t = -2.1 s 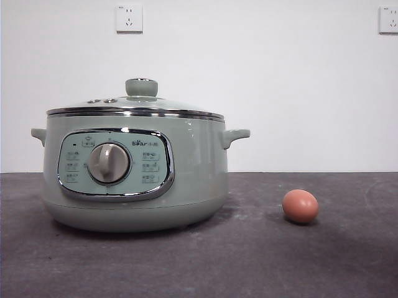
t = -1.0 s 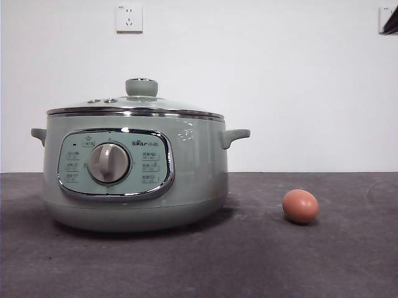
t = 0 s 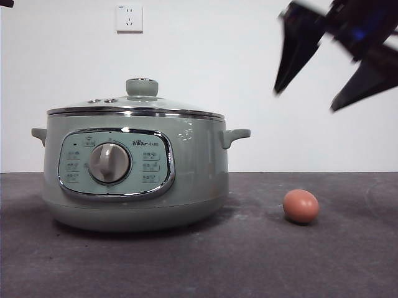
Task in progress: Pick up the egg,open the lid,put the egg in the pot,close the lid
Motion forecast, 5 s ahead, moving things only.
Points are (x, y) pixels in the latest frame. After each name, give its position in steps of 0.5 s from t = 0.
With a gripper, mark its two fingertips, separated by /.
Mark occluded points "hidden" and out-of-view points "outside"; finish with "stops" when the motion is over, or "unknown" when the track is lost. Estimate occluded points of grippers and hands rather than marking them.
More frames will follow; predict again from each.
brown egg: (300, 206) (300, 206) (306, 181) (329, 113) (348, 76) (342, 71) (295, 51) (188, 64) hidden hidden hidden
left gripper: (12, 6)/(37, 0) (11, 10)/(36, 0) (22, 12)/(48, 0) (76, 37)/(105, 22) (127, 82)/(160, 68) (125, 94)/(159, 88) (126, 90)/(157, 85) outside outside outside outside
right gripper: (276, 94)/(332, 110) (276, 195)/(325, 196) (290, 184)/(324, 183) (311, 115)/(349, 117) (329, 76)/(369, 81) (324, 71)/(363, 77) (279, 49)/(312, 59) (174, 61)/(201, 72) (141, 122)/(169, 128) (133, 144)/(169, 149) outside

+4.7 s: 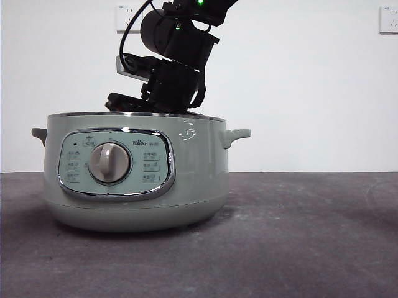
glass pot lid with green knob: hidden (84, 14) (114, 58) (134, 93) (136, 100) stops
left gripper: outside outside (127, 66)/(159, 66) (129, 81)/(160, 79) (129, 91)/(161, 89) (126, 95)/(166, 91) outside outside outside outside outside
right gripper: (129, 148)/(169, 152) outside outside outside outside outside outside outside (394, 17)/(397, 34) (395, 22)/(397, 38) (397, 26)/(397, 42)

